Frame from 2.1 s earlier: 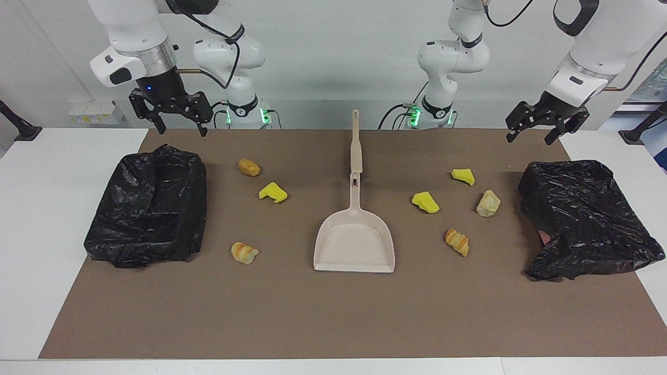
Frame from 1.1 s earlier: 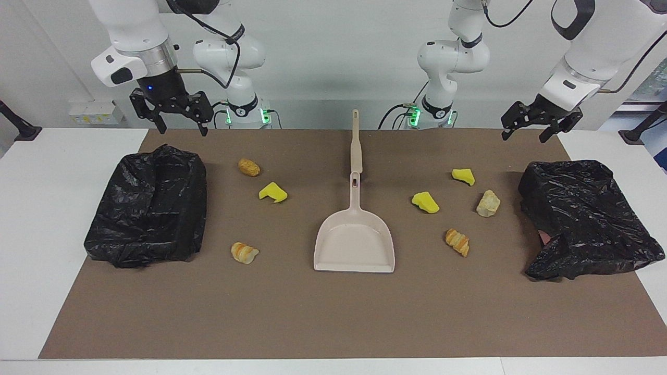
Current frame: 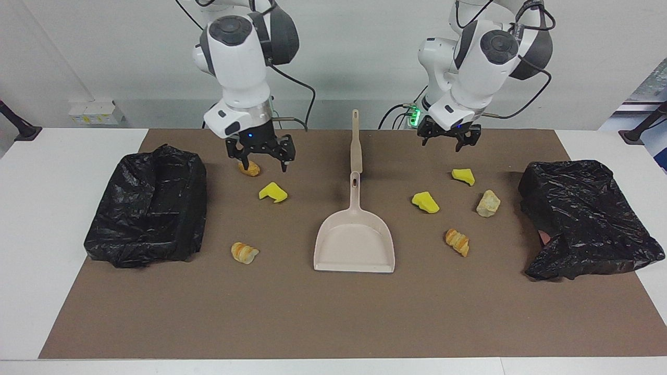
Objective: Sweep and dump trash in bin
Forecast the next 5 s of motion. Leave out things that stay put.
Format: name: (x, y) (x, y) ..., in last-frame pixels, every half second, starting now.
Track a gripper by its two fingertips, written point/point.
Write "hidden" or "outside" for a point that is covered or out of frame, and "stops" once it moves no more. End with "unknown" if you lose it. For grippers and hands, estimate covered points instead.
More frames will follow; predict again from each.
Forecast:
beige dustpan: (354, 235) (354, 235) (354, 235) (354, 235) (357, 237) (361, 244) (341, 241) (340, 215) (347, 205) (347, 214) (350, 217)
beige hand brush: (355, 146) (355, 146) hidden hidden hidden (355, 146) (375, 162) (409, 162) (454, 160) (473, 159) (471, 163)
robot's left gripper: (410, 146)/(438, 152) (383, 149)/(408, 156) (370, 147)/(395, 154) (351, 135)/(375, 141) (342, 127)/(365, 129) (346, 129)/(358, 130) (362, 140)/(368, 139) (387, 140)/(393, 137) (430, 145)/(434, 140) (444, 146)/(448, 141) (437, 160)/(442, 156)
robot's right gripper: (284, 185)/(316, 187) (324, 196)/(354, 196) (341, 194)/(369, 193) (346, 193)/(364, 193) (349, 195)/(359, 195) (311, 207)/(320, 203) (292, 211)/(299, 204) (291, 208)/(293, 199) (300, 209)/(299, 200) (301, 212)/(302, 204) (312, 216)/(313, 207)

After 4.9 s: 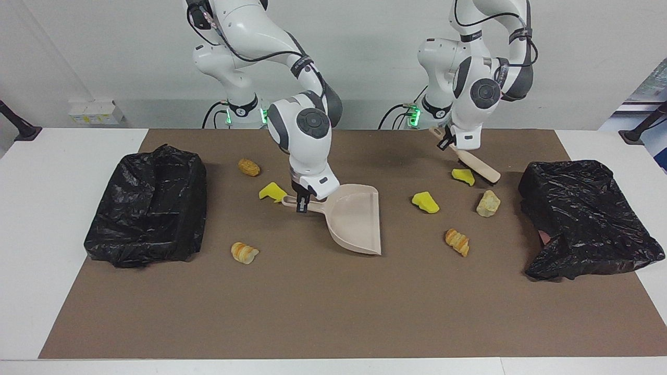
beige hand brush: (472, 160) (446, 176) (400, 188) (413, 197) (443, 200) (511, 203) (504, 208) (467, 215) (412, 211) (389, 203) (390, 194)
yellow foam scrap: (463, 176) (437, 190) (389, 204) (377, 207) (375, 208) (379, 216) (379, 217) (377, 218) (374, 218) (362, 217) (346, 215)
yellow foam scrap: (425, 202) (410, 202) (373, 202) (360, 201) (359, 201) (364, 205) (364, 206) (362, 207) (359, 207) (352, 205) (338, 207)
pale bread piece: (488, 203) (490, 215) (490, 222) (489, 224) (489, 224) (489, 224) (481, 224) (450, 223) (398, 219) (377, 215) (359, 214)
striped croissant: (456, 242) (456, 242) (456, 242) (456, 242) (456, 242) (456, 242) (456, 242) (442, 242) (399, 242) (376, 237) (350, 237)
robot's left gripper: (439, 158)/(444, 154) (416, 174)/(422, 171) (380, 166)/(387, 165) (394, 171)/(401, 170) (451, 178)/(458, 176) (502, 176)/(509, 173) (475, 189)/(482, 188) (432, 189)/(440, 190) (385, 178)/(392, 180) (370, 171)/(378, 172) (389, 165)/(396, 164)
robot's right gripper: (312, 215)/(312, 207) (309, 218)/(308, 210) (309, 218)/(308, 210) (309, 219)/(308, 210) (308, 219)/(307, 210) (310, 217)/(311, 208) (308, 218)/(309, 209) (305, 219)/(306, 210) (305, 219)/(306, 210) (304, 220)/(304, 211) (284, 224)/(285, 215)

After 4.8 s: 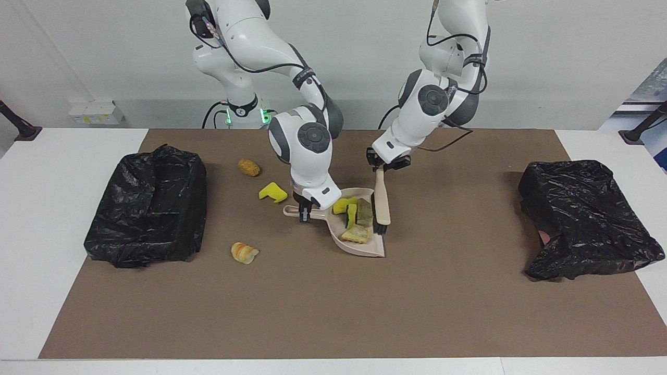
beige dustpan: (349, 221) (337, 225) (264, 201) (192, 178) (141, 171) (134, 166) (134, 164) (125, 155) (157, 166) (188, 179) (252, 220)
beige hand brush: (380, 196) (402, 192) (386, 167) (375, 163) stops
yellow foam scrap: (351, 215) (340, 216) (269, 189) (195, 168) (146, 160) (146, 162) (153, 164) (163, 174) hidden hidden (163, 176)
yellow foam scrap: (344, 205) (330, 209) (259, 184) (188, 162) (137, 155) (140, 152) (152, 152) (165, 159) hidden hidden (167, 164)
pale bread piece: (364, 213) (352, 217) (284, 192) (213, 170) (163, 164) (164, 165) (176, 170) (181, 177) hidden hidden (180, 178)
striped croissant: (355, 234) (342, 240) (267, 217) (193, 193) (143, 183) (150, 185) (165, 189) (172, 202) hidden hidden (172, 204)
robot's left gripper: (384, 169)/(391, 170) (385, 156)/(392, 155) (368, 139)/(375, 139) (360, 142)/(374, 140) (375, 163)/(399, 161) (427, 176)/(454, 175) (484, 181)/(514, 182) (519, 166)/(549, 167) (521, 151)/(556, 153) (524, 143)/(560, 144) (523, 141)/(559, 143)
robot's right gripper: (298, 223)/(298, 214) (249, 218)/(250, 209) (181, 185)/(184, 176) (112, 170)/(117, 161) (72, 158)/(77, 150) (70, 144)/(75, 136) (72, 132)/(78, 123) (56, 110)/(64, 102) (86, 115)/(95, 108) (164, 139)/(175, 135) (251, 178)/(263, 177)

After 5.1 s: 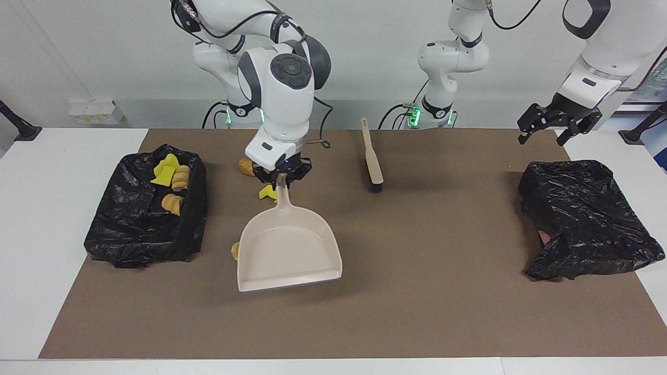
beige dustpan: (288, 245) (322, 253) (369, 259) (383, 260) stops
beige hand brush: (372, 159) (372, 159) hidden hidden (372, 159) (372, 159) (372, 159) (372, 159) (372, 159) (362, 157) (326, 147)
robot's left gripper: (523, 141)/(559, 142) (522, 139)/(557, 141) (517, 135)/(552, 137) (506, 135)/(541, 138) (485, 149)/(520, 153) (441, 178)/(475, 182) (387, 207)/(418, 209) (369, 215)/(398, 216) (362, 213)/(389, 213) (372, 215)/(383, 216) (380, 215)/(390, 215)
robot's right gripper: (274, 188)/(286, 188) (345, 205)/(355, 205) (372, 213)/(382, 212) (373, 214)/(383, 213) (364, 192)/(389, 192) (362, 148)/(388, 146) (359, 135)/(381, 132) (355, 134)/(370, 132) (362, 134)/(368, 133) (357, 125)/(364, 125) (317, 117)/(324, 119)

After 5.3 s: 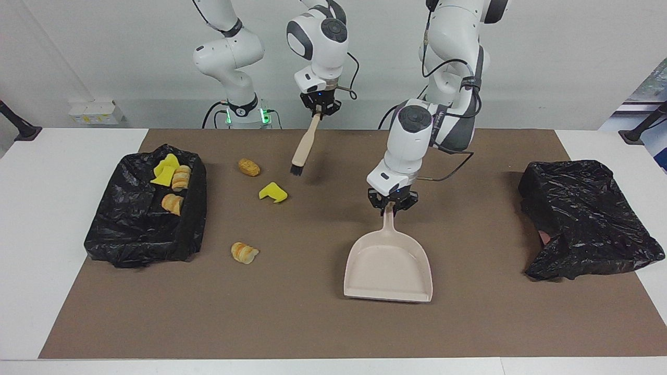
beige dustpan: (389, 262) (407, 252) (413, 236) (398, 219) (377, 205) (353, 192) (349, 192) (349, 193) (350, 196) (350, 202) (350, 202)
beige hand brush: (305, 142) (265, 144) (243, 144) (251, 153) (261, 170) (288, 179) (310, 175) (316, 183) (274, 215) (232, 236) (248, 233)
brown bread roll: (248, 167) (248, 167) (249, 167) (256, 172) (273, 177) (301, 180) (321, 177) (336, 173) (334, 178) (332, 184) (331, 185)
yellow foam scrap: (273, 192) (273, 192) (273, 192) (273, 192) (277, 193) (300, 202) (321, 198) (340, 192) (340, 195) (341, 200) (342, 201)
small croissant piece: (244, 252) (244, 252) (244, 252) (244, 252) (244, 252) (244, 252) (244, 252) (244, 252) (244, 252) (244, 252) (269, 244)
robot's left gripper: (400, 211)/(410, 213) (440, 199)/(449, 205) (450, 198)/(456, 207) (428, 191)/(431, 200) (407, 182)/(409, 190) (390, 178)/(392, 185) stops
robot's right gripper: (302, 117)/(308, 121) (272, 120)/(277, 125) (266, 121)/(271, 125) (272, 139)/(278, 142) (278, 152)/(284, 154) (298, 148)/(305, 148) (322, 144)/(329, 143) (310, 158)/(318, 158) (248, 191)/(257, 191) (217, 204)/(226, 204) (239, 202)/(247, 201)

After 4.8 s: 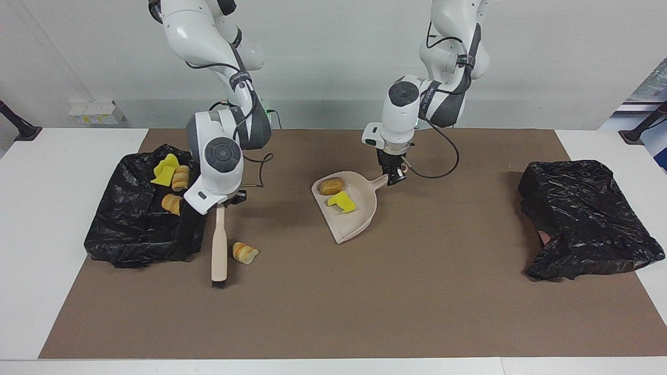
beige dustpan: (349, 203) (351, 201) (351, 201) (353, 205) (391, 216) (430, 213) (474, 205) (570, 181) (602, 189) (620, 191) (625, 191)
beige hand brush: (219, 242) (288, 222) (328, 198) (327, 187) (327, 165) (350, 149) stops
brown bread roll: (330, 185) (332, 184) (333, 183) (342, 185) (378, 194) (415, 187) (457, 180) (550, 159) (572, 167) (567, 176) (563, 178)
yellow foam scrap: (341, 202) (344, 199) (356, 191) (361, 195) (398, 206) (438, 201) (480, 195) (574, 174) (603, 179) (604, 185) (602, 187)
small croissant piece: (244, 252) (302, 233) (347, 201) (352, 204) (390, 215) (427, 211) (470, 205) (561, 183) (591, 191) (579, 202) (569, 207)
robot's left gripper: (385, 177)/(390, 184) (388, 176)/(393, 182) (387, 176)/(392, 183) (396, 185)/(400, 192) (438, 194)/(442, 202) (494, 188)/(499, 196) (562, 180)/(568, 189) (625, 166)/(630, 174) outside outside outside
robot's right gripper: (221, 207)/(229, 206) (274, 187)/(281, 185) (309, 163)/(315, 161) (308, 151)/(315, 149) (324, 133)/(331, 132) (348, 119)/(354, 119) (348, 125)/(355, 124) (345, 126)/(358, 126) (330, 138)/(356, 139) (299, 134)/(329, 134) (285, 131)/(316, 133)

